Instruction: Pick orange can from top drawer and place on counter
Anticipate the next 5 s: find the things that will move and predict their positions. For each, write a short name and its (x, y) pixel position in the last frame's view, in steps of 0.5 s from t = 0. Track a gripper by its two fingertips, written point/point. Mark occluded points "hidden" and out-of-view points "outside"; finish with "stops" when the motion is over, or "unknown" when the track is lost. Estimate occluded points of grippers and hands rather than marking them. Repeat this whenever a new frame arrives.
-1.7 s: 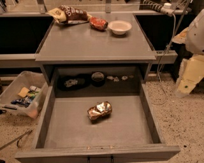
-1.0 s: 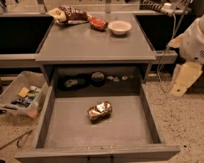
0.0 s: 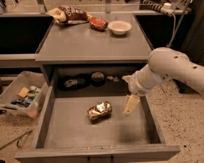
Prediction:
crushed orange can: (100, 111) (100, 111) (100, 111) (100, 111) (100, 111) (100, 111) (100, 111) (100, 112) (99, 114) (101, 113) (102, 102)
robot gripper: (126, 115)/(122, 78) (121, 117)/(117, 81) (117, 119)/(112, 83) (112, 123)/(106, 88) (106, 128)/(99, 93) (101, 129)/(92, 95) (99, 130)/(91, 97) (99, 129)/(92, 100) (94, 124)/(91, 106) (94, 121)/(92, 106) (94, 110)/(92, 95)

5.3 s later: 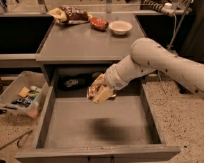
crushed orange can: (101, 93) (97, 76) (93, 60) (90, 45) (87, 32) (88, 28) (86, 27) (85, 30) (84, 38) (84, 44) (84, 45)
robot gripper: (94, 102)/(91, 85) (89, 85)/(87, 68) (85, 69)/(82, 50) (81, 54)/(79, 34) (80, 40)/(78, 21) (81, 36)/(79, 17) (79, 35)/(77, 17) (78, 37)/(76, 20) (77, 45)/(76, 29) (77, 50)/(76, 35) (76, 51)/(75, 37)

